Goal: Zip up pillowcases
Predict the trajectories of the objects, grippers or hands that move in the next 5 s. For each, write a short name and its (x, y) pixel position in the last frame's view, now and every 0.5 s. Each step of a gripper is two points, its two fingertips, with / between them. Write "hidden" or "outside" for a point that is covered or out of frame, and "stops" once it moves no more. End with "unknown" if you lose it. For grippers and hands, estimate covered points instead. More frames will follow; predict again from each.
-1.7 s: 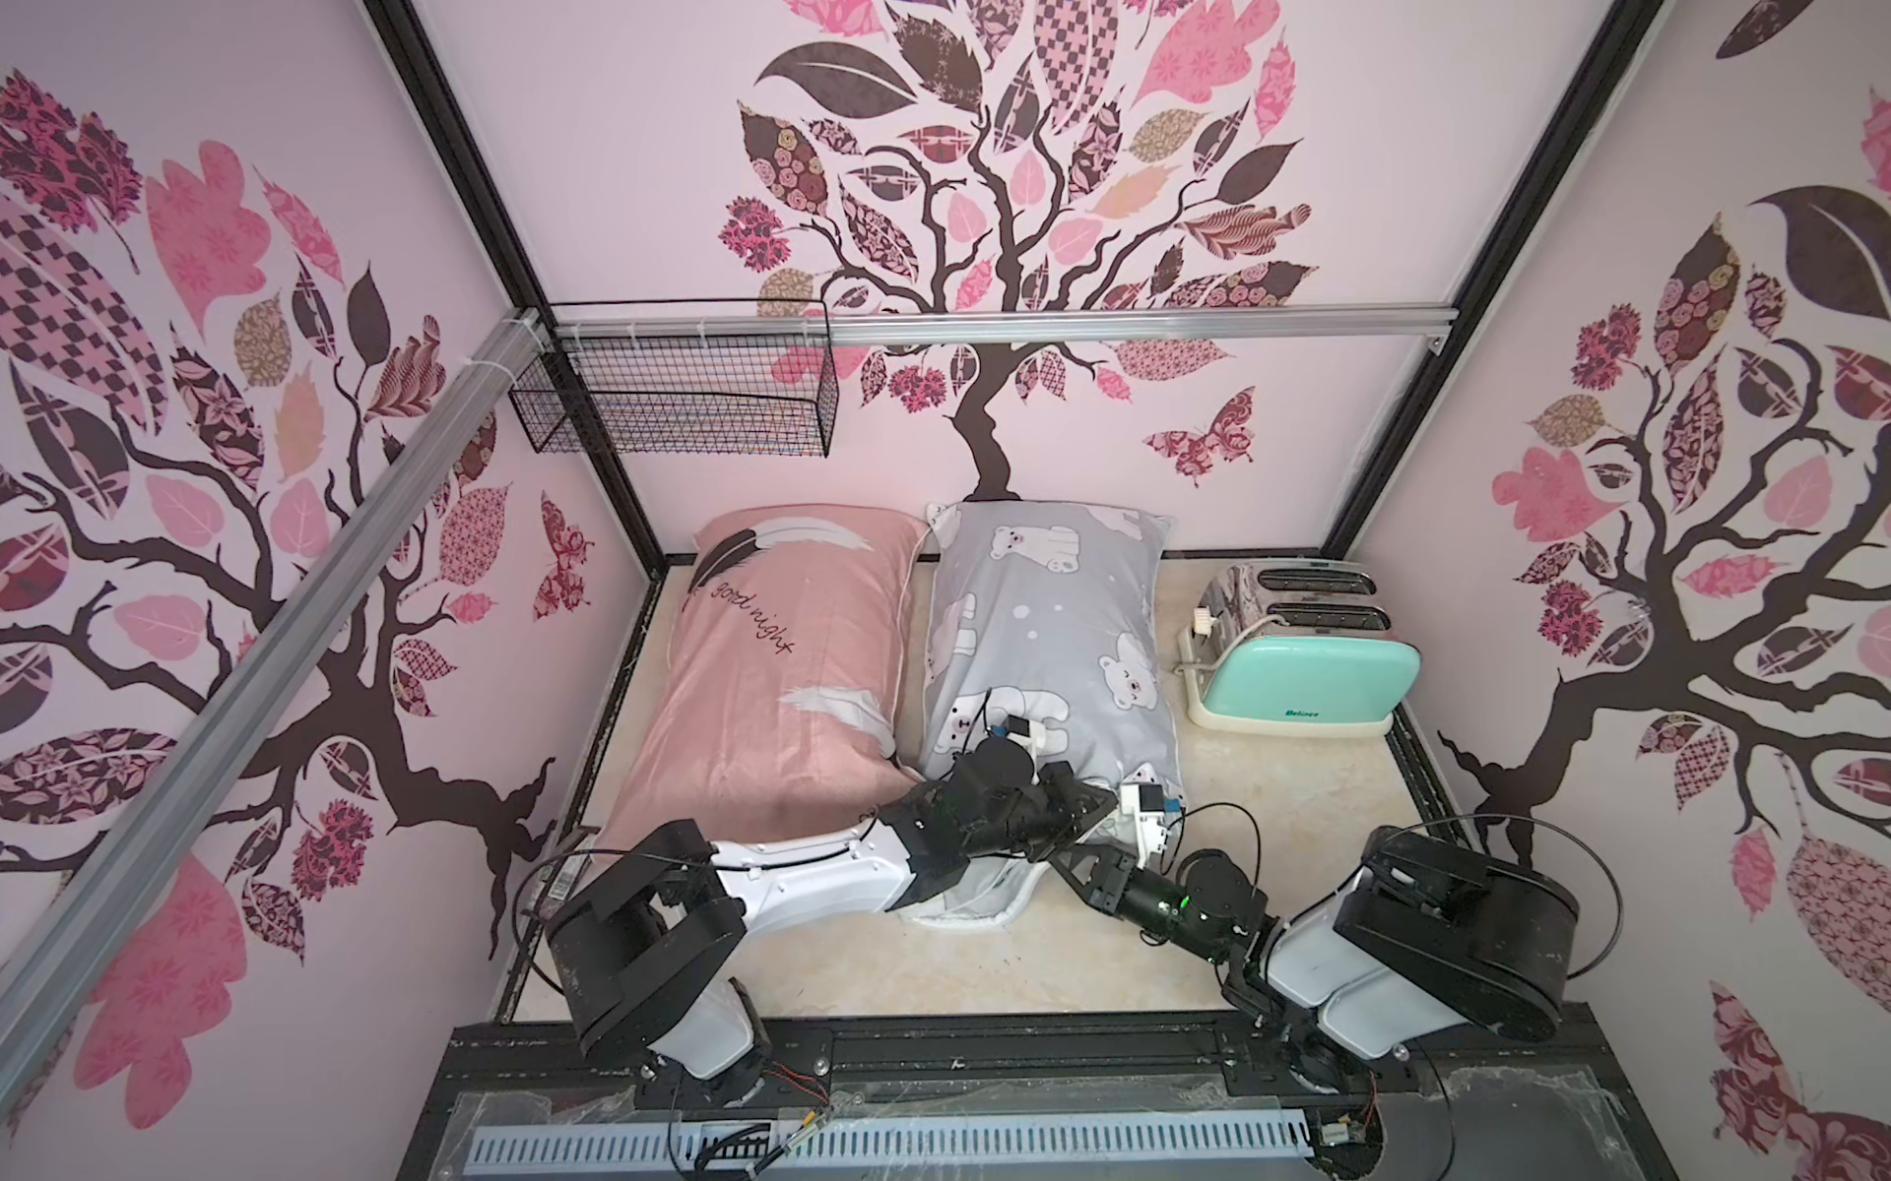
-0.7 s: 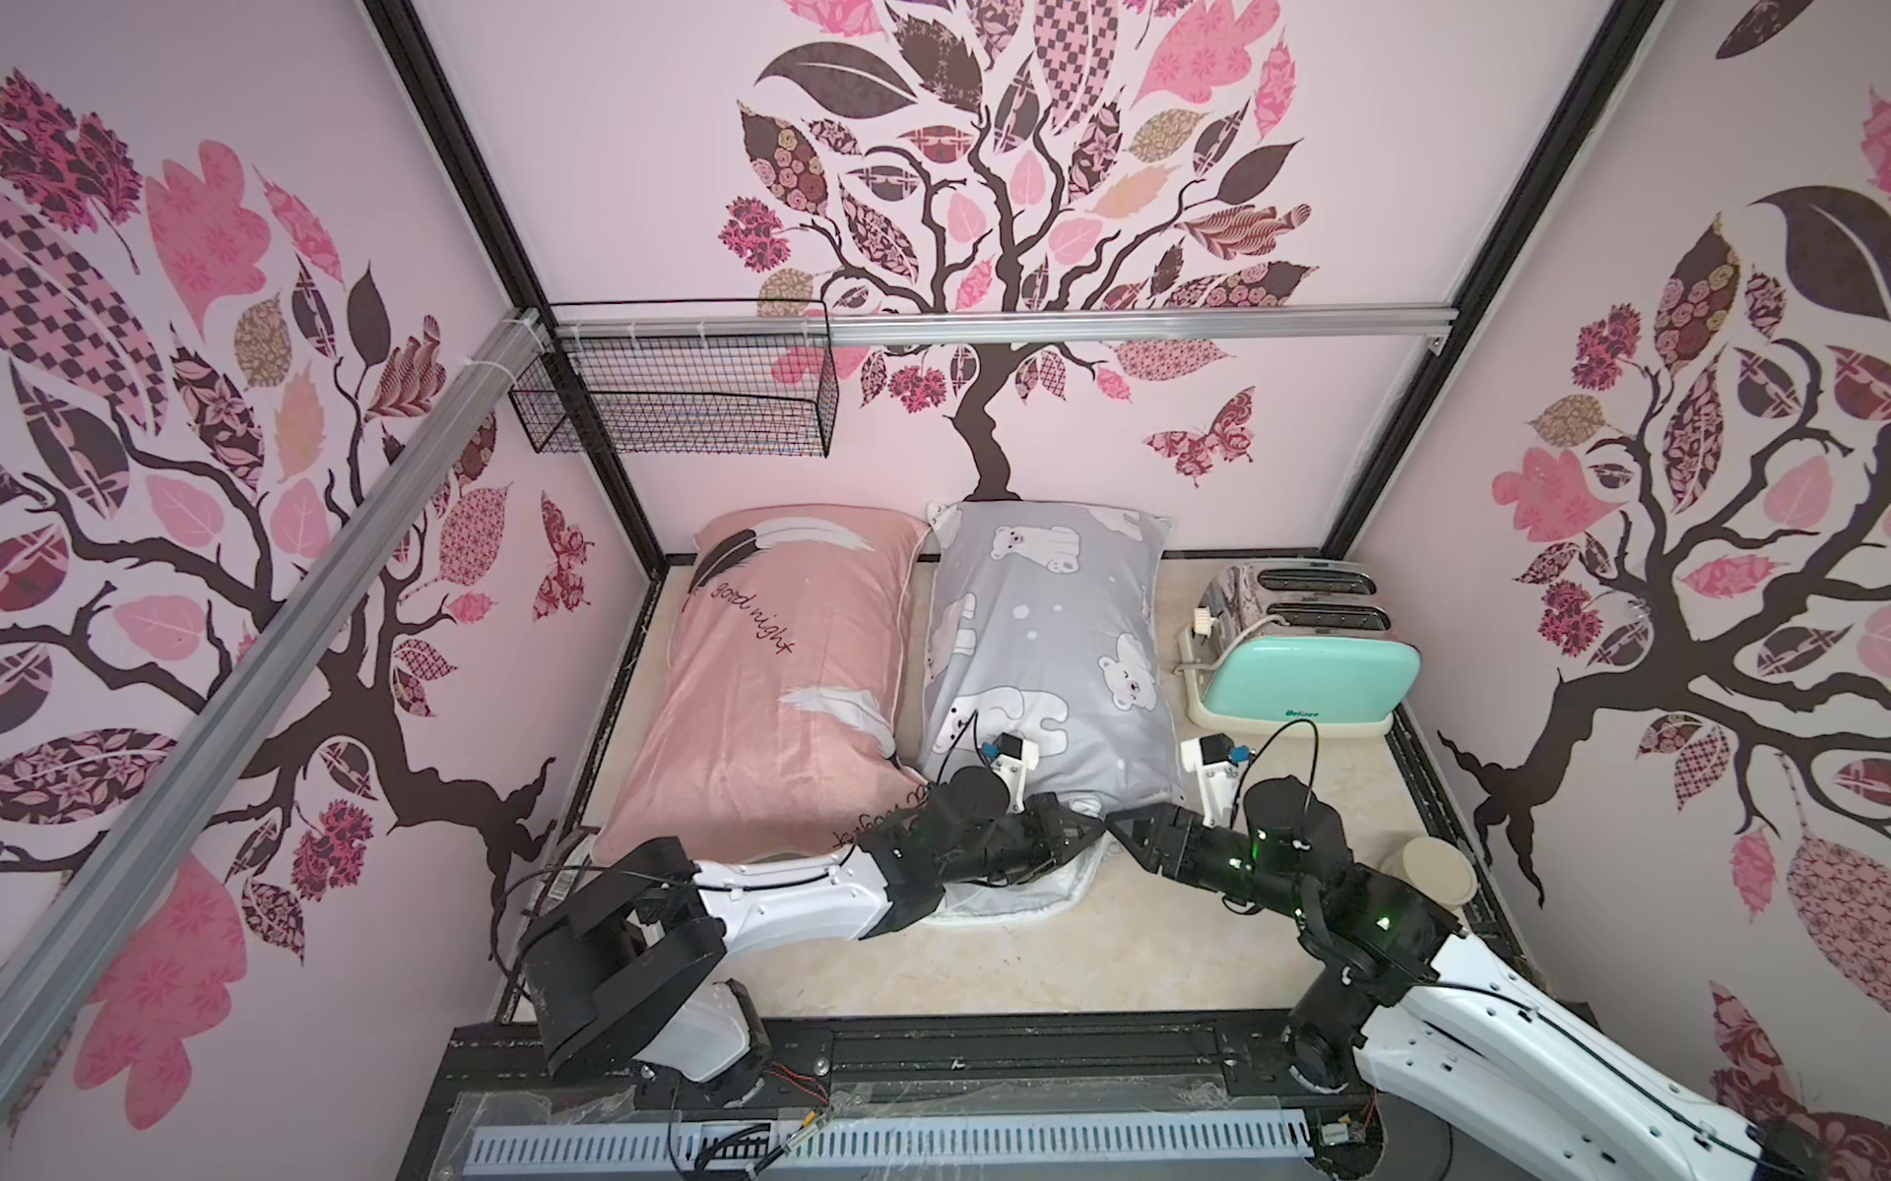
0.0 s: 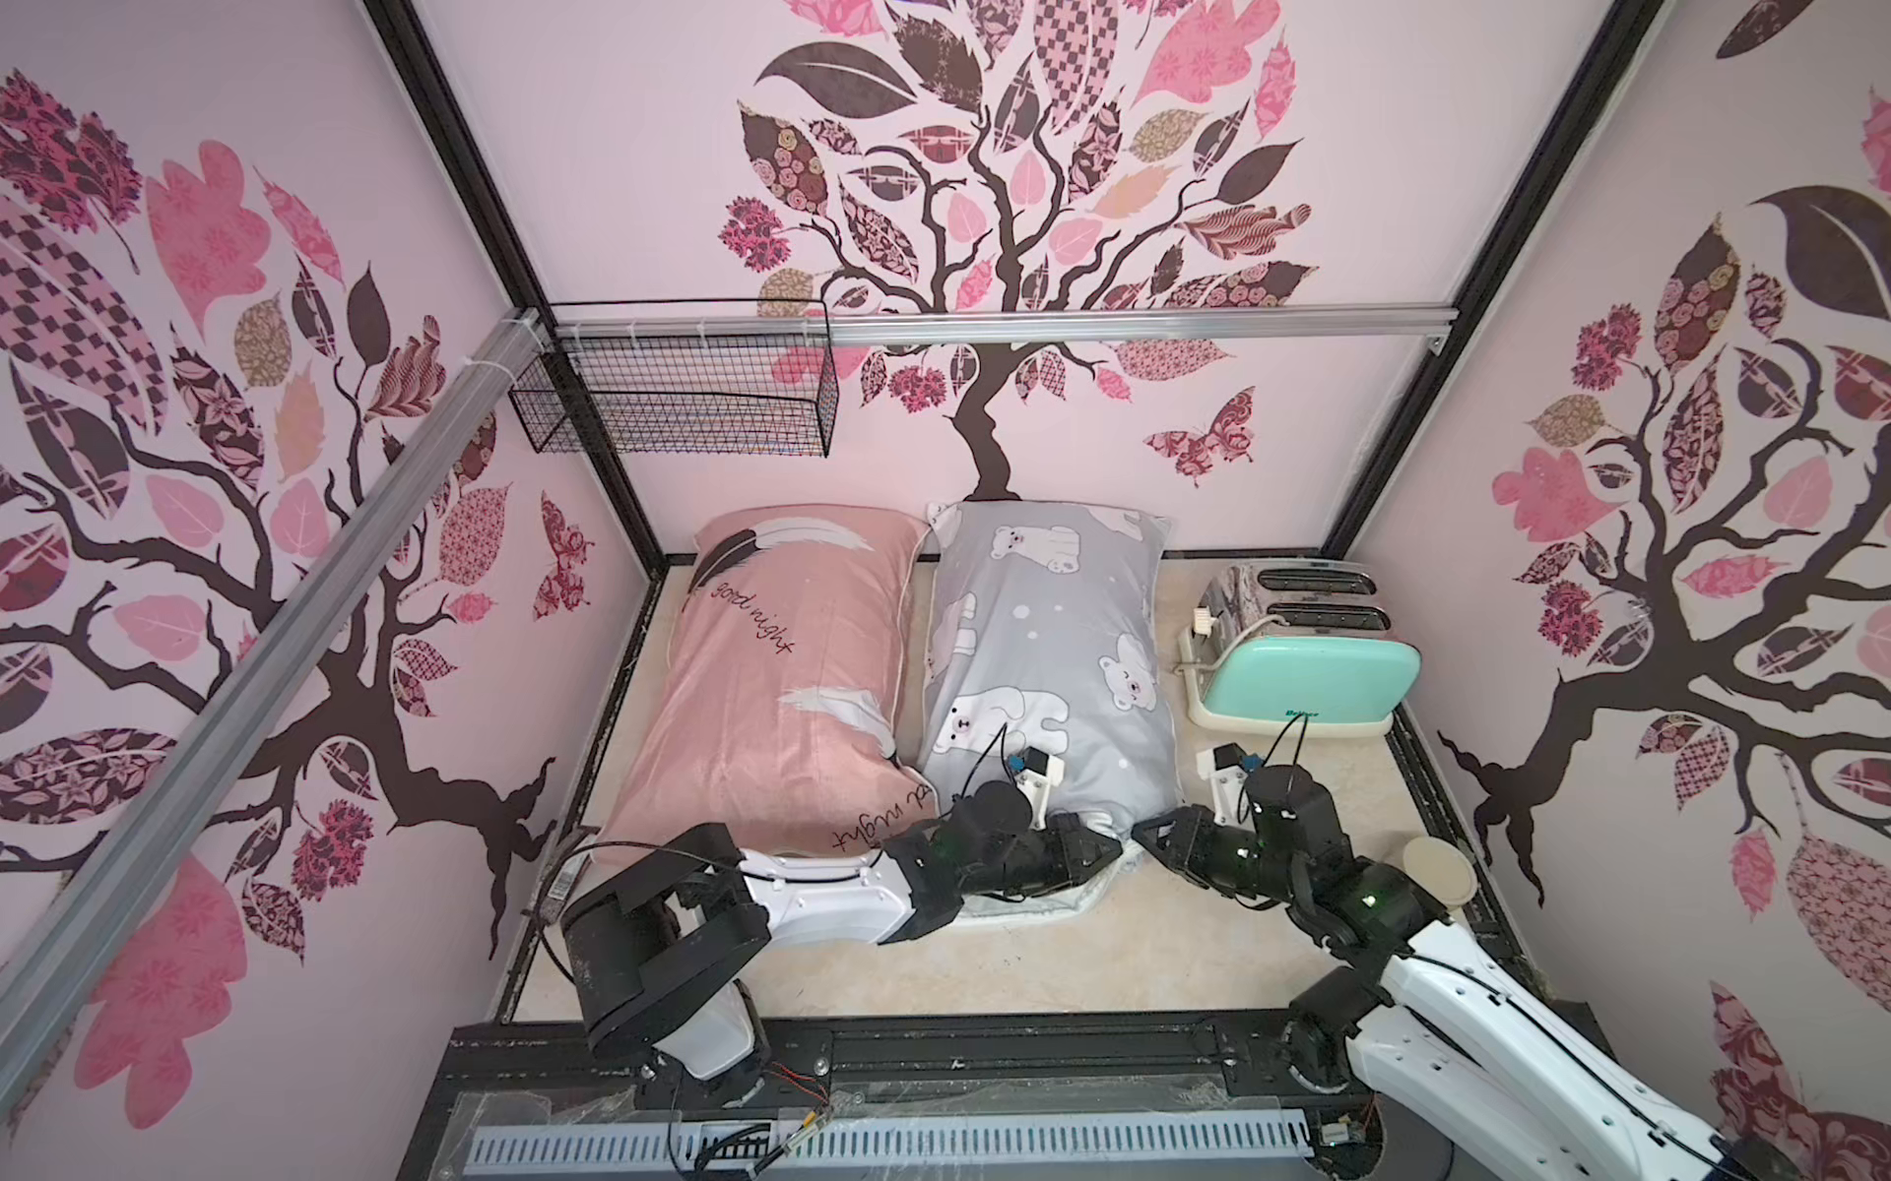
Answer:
robot's right gripper: (1132, 830)/(1140, 834) (1138, 833)/(1139, 833) (1134, 834)/(1135, 835) (1134, 837)/(1134, 837) (1134, 834)/(1134, 835) (1135, 835)/(1136, 836) (1134, 835)/(1146, 842) (1148, 860)/(1173, 867) (1130, 883)/(1132, 884) (1100, 856)/(1111, 863) (1102, 863)/(1103, 863)

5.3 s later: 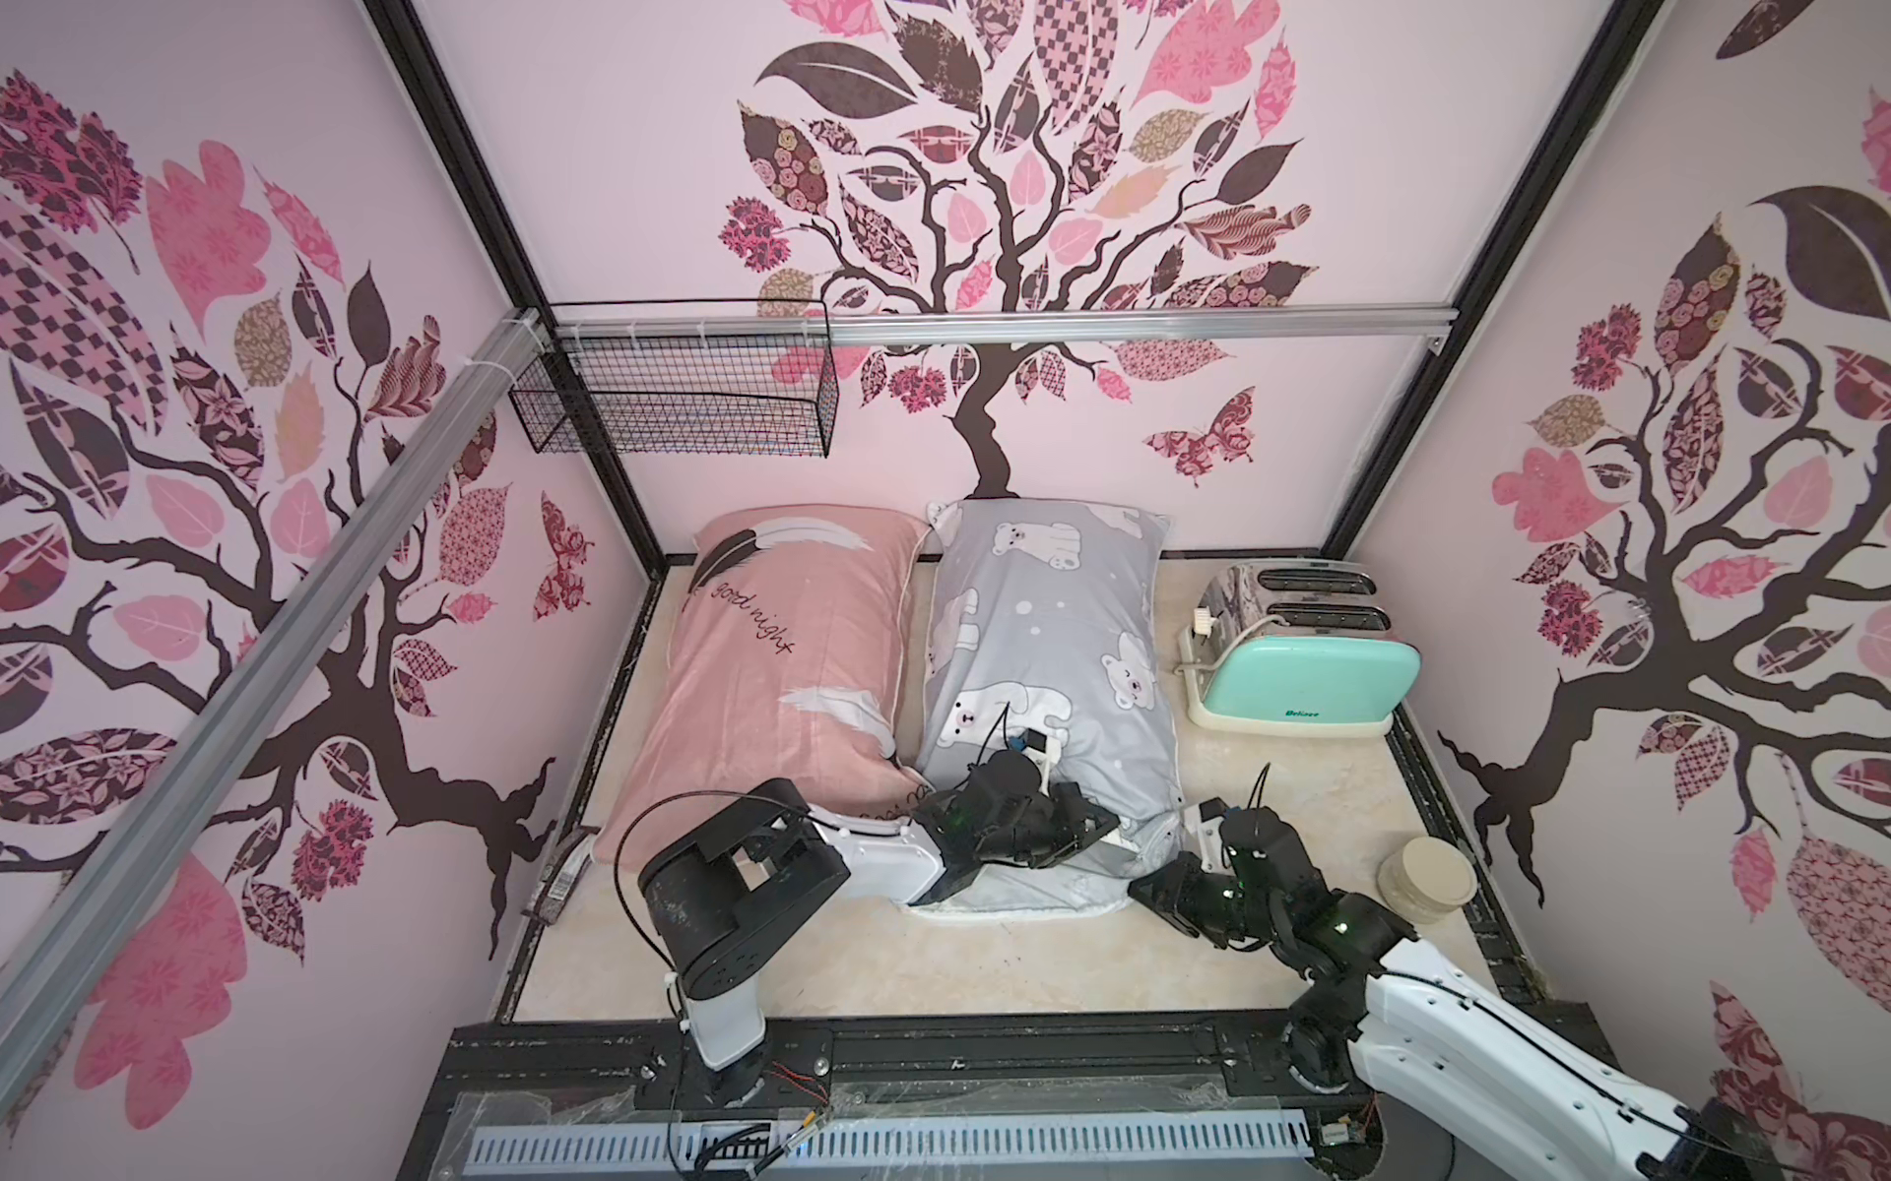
robot's left gripper: (1114, 820)/(1114, 819) (1113, 822)/(1114, 822) (1121, 842)/(1122, 842) (1119, 852)/(1120, 852) (1114, 873)/(1119, 870) (1130, 888)/(1135, 885) (1138, 883)/(1147, 876) (1139, 882)/(1139, 881) (1111, 890)/(1112, 889) (1041, 904)/(1042, 904) (947, 926)/(947, 926)
robot's right gripper: (1130, 888)/(1132, 889) (1135, 847)/(1179, 861) (1145, 832)/(1182, 844) (1167, 857)/(1167, 857) (1155, 861)/(1156, 862) (1146, 858)/(1146, 858) (1140, 856)/(1141, 856) (1140, 855)/(1141, 855) (1151, 818)/(1152, 818) (1177, 753)/(1177, 754) (1193, 720)/(1195, 721)

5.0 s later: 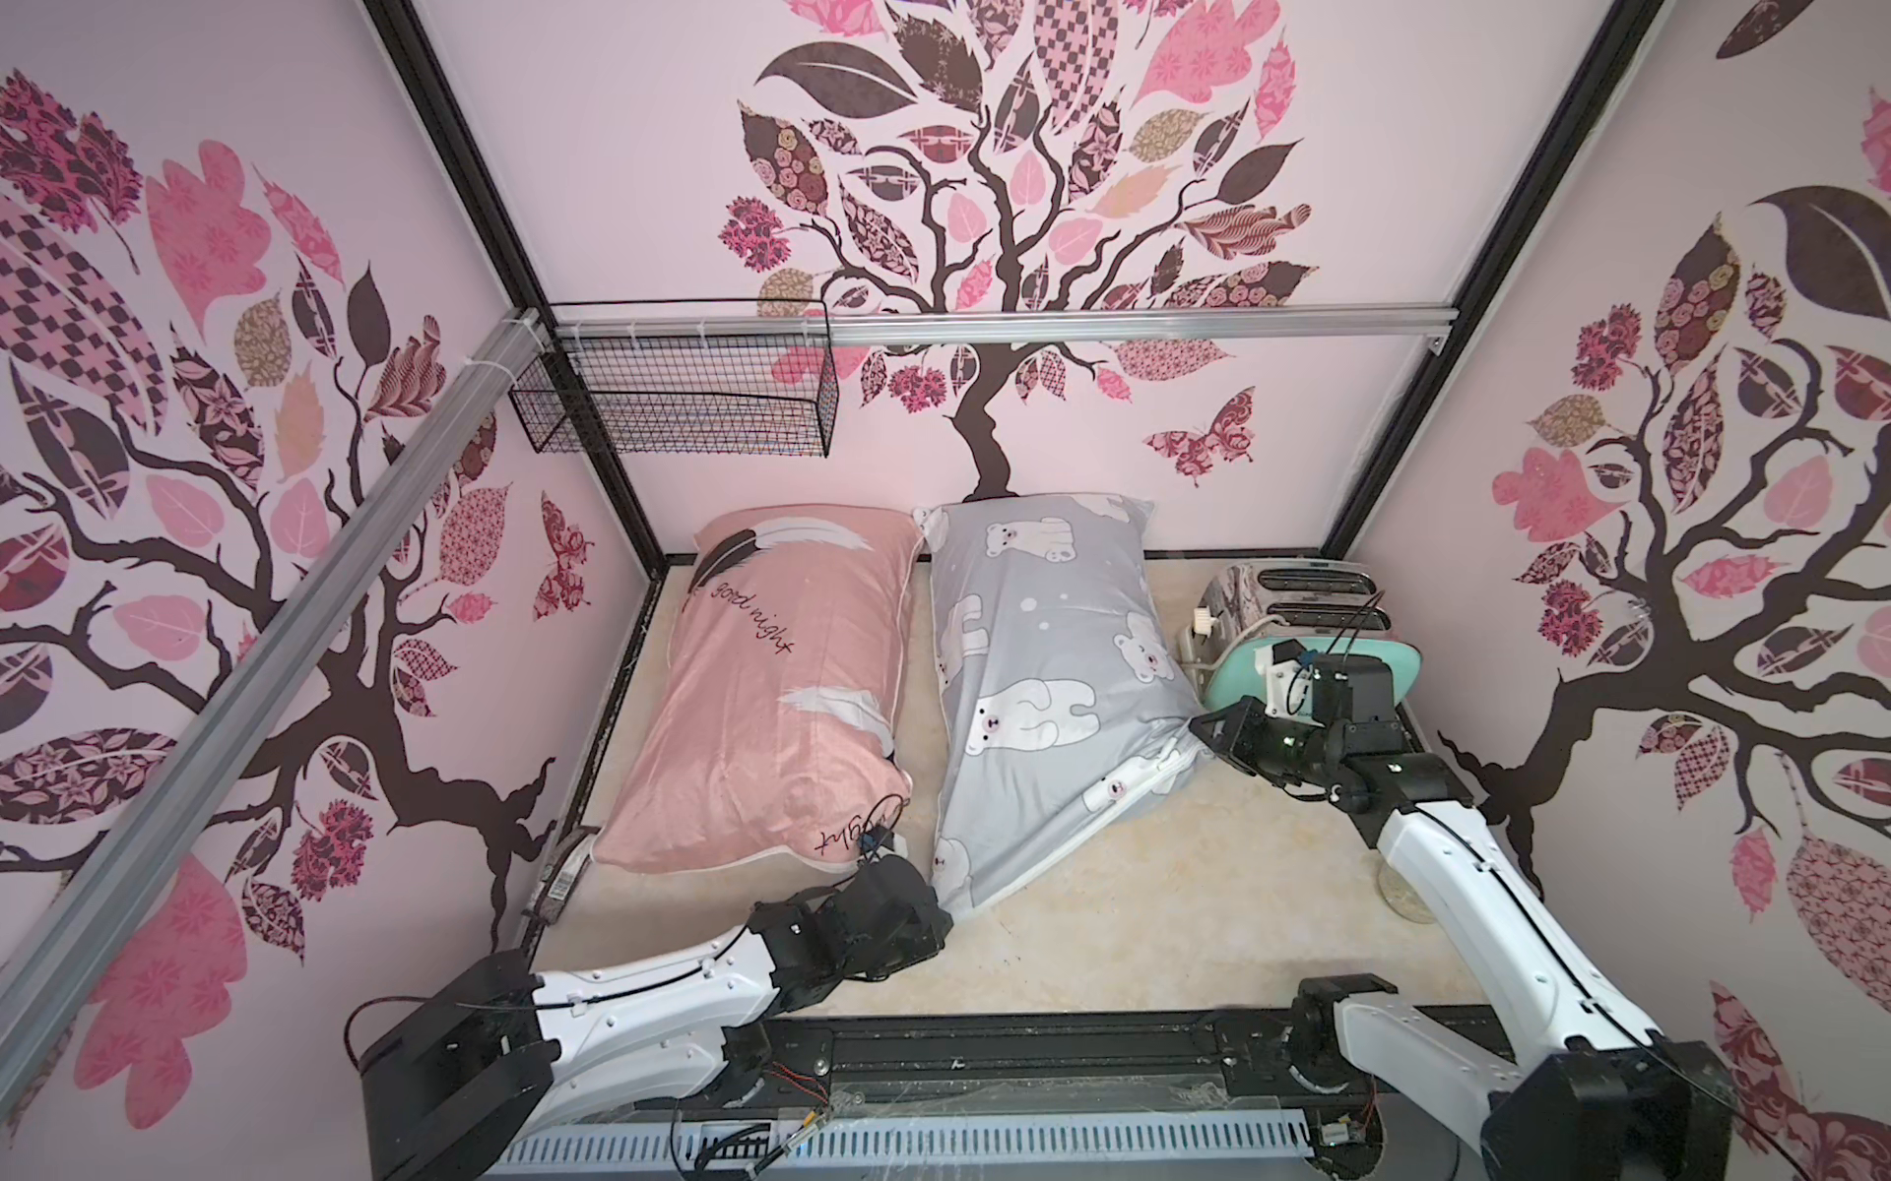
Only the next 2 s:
pink feather-print pillow: (774, 691) (774, 691) (764, 682) (756, 662) (756, 653)
robot's left gripper: (947, 926)/(947, 926) (825, 792)/(889, 774) (695, 766)/(766, 740) (711, 715)/(781, 700) (701, 711)/(772, 693)
robot's right gripper: (1193, 720)/(1195, 721) (1231, 711)/(1305, 727) (1231, 730)/(1301, 747) (1227, 704)/(1298, 716) (1228, 699)/(1299, 709)

